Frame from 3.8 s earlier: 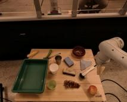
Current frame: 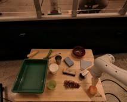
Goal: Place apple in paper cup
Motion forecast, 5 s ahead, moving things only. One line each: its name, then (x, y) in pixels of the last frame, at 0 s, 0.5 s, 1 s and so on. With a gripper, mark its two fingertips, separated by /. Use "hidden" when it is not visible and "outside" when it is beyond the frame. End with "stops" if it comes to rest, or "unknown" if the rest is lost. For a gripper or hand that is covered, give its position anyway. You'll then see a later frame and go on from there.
red-yellow apple: (93, 90) (93, 90) (93, 90) (93, 90) (93, 90) (93, 90) (93, 90) (92, 88) (91, 86) (90, 84) (88, 82)
robot's right gripper: (93, 86)/(88, 72) (93, 86)/(87, 72) (94, 87)/(88, 73) (99, 89)/(92, 74) (99, 97)/(92, 80) (99, 100)/(92, 83) (98, 99)/(91, 84) (94, 93)/(91, 87) (93, 88)/(92, 87) (92, 85)/(91, 84) (90, 82)/(89, 81)

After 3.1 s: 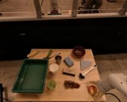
red-yellow apple: (93, 90) (92, 88) (91, 86) (89, 84) (87, 81) (85, 79) (84, 76) (82, 75) (80, 74) (77, 72) (75, 71)
robot's right gripper: (97, 98)/(91, 84) (93, 92)/(91, 87) (93, 87)/(92, 86) (92, 85)/(91, 84) (89, 82)/(89, 81) (89, 82)/(85, 77) (85, 81)/(81, 74) (83, 81)/(78, 71) (76, 74)/(75, 72) (72, 71)/(71, 69) (68, 68)/(67, 67)

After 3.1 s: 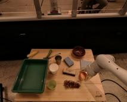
red-yellow apple: (83, 76) (81, 75) (79, 73) (77, 72) (75, 71) (73, 69) (71, 68) (69, 67) (67, 66) (65, 64) (63, 63)
robot's right gripper: (85, 81)/(80, 73) (82, 79)/(77, 72) (76, 73)/(75, 72) (71, 70)/(70, 69) (68, 68)/(67, 66) (66, 66)/(65, 64) (65, 65)/(64, 63) (64, 64)/(63, 63) (63, 64)/(62, 63) (62, 64)/(61, 63) (62, 64)/(60, 63)

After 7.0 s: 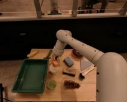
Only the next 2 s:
red-yellow apple: (56, 63) (54, 64) (54, 64) (53, 63) (52, 63)
robot's right gripper: (54, 64)/(53, 64) (53, 65)/(51, 64) (52, 65)/(50, 64) (56, 67)/(47, 62) (58, 68)/(46, 61)

